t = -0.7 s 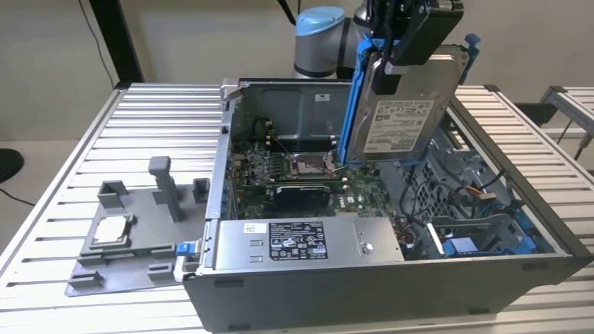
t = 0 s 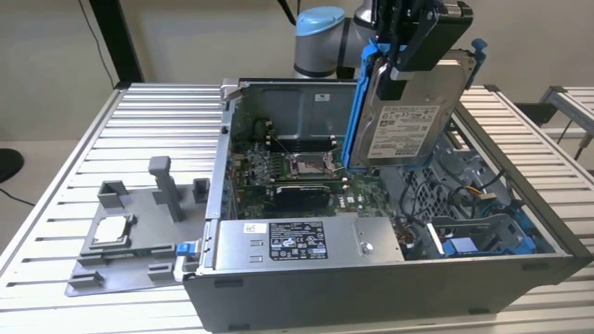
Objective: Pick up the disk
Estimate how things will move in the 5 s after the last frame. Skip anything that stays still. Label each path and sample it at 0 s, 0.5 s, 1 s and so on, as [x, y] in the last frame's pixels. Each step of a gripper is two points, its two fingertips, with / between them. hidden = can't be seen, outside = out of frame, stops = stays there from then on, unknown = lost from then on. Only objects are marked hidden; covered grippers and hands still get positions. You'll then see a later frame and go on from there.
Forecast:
hard disk in blue caddy: [407, 107] [412, 111] [417, 115] [424, 118] [431, 122] [436, 125] [445, 128] [457, 130] [465, 134] [473, 138] [481, 142]
gripper: [399, 88]/[399, 88] [405, 92]/[405, 92] [411, 96]/[411, 96] [418, 99]/[418, 99] [424, 103]/[424, 103] [428, 106]/[428, 106] [438, 108]/[438, 108] [450, 110]/[450, 110] [459, 113]/[459, 113] [467, 117]/[467, 117] [475, 123]/[475, 123]

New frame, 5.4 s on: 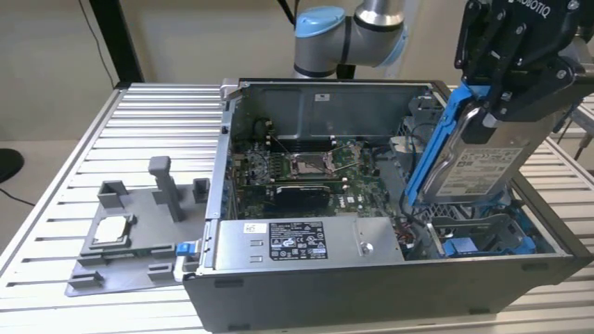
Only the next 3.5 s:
hard disk in blue caddy: [487, 147] [497, 150] [508, 153] [518, 155] [527, 158] [533, 162] stops
gripper: [482, 127]/[482, 127] [492, 129]/[492, 129] [504, 131]/[504, 131] [516, 134]/[516, 134] [526, 137]/[526, 137] [532, 141]/[532, 141] stops

